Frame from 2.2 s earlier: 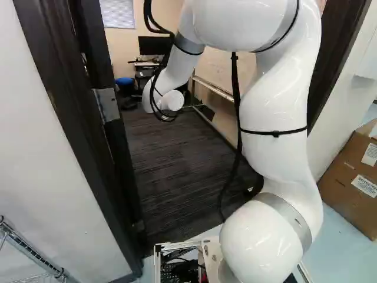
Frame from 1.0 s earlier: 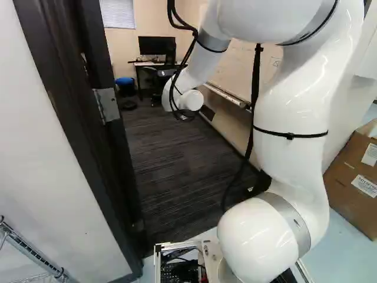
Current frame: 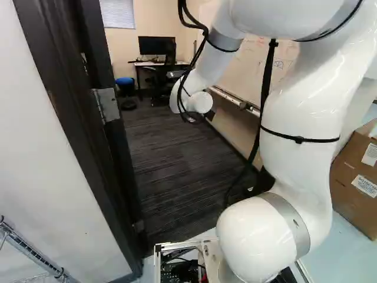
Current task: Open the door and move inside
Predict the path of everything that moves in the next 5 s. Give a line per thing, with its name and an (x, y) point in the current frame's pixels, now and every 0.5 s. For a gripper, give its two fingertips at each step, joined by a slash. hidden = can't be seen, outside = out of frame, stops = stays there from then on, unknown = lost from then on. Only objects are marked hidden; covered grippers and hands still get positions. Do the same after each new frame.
robot's right gripper: (163, 96)/(184, 93) (170, 100)/(191, 97) (179, 108)/(201, 105) (187, 117)/(211, 115) (193, 125)/(218, 123) (195, 128)/(220, 127) stops

